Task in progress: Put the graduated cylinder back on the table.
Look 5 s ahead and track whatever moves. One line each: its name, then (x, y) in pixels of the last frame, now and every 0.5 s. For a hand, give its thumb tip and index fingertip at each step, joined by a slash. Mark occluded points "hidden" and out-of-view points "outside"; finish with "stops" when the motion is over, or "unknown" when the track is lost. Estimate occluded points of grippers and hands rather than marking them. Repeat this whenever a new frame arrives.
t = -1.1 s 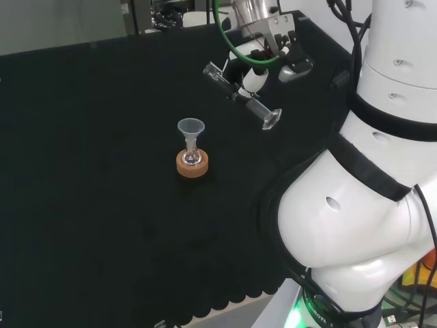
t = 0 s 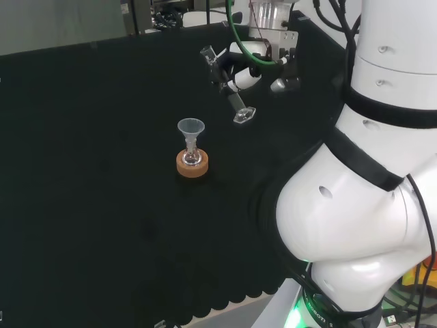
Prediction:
clear glass graduated cylinder: (227, 85) (221, 83) (218, 84) (217, 91) (216, 93) (216, 96) stops
robot hand: (223, 90)/(213, 72) (218, 89)/(210, 71) (215, 89)/(209, 72) (214, 96)/(208, 80) (212, 99)/(207, 83) (212, 102)/(208, 87) (212, 104)/(208, 88) (211, 105)/(206, 90) (212, 106)/(205, 89) (212, 104)/(205, 85) (212, 102)/(206, 77)

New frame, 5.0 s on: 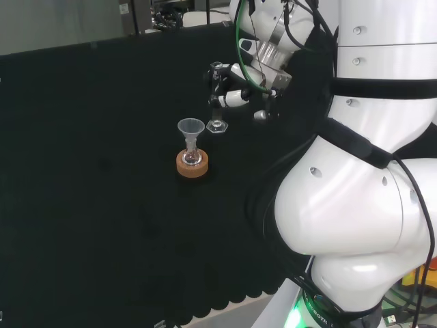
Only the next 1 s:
robot hand: (212, 102)/(206, 77) (217, 91)/(212, 63) (227, 77)/(223, 48)

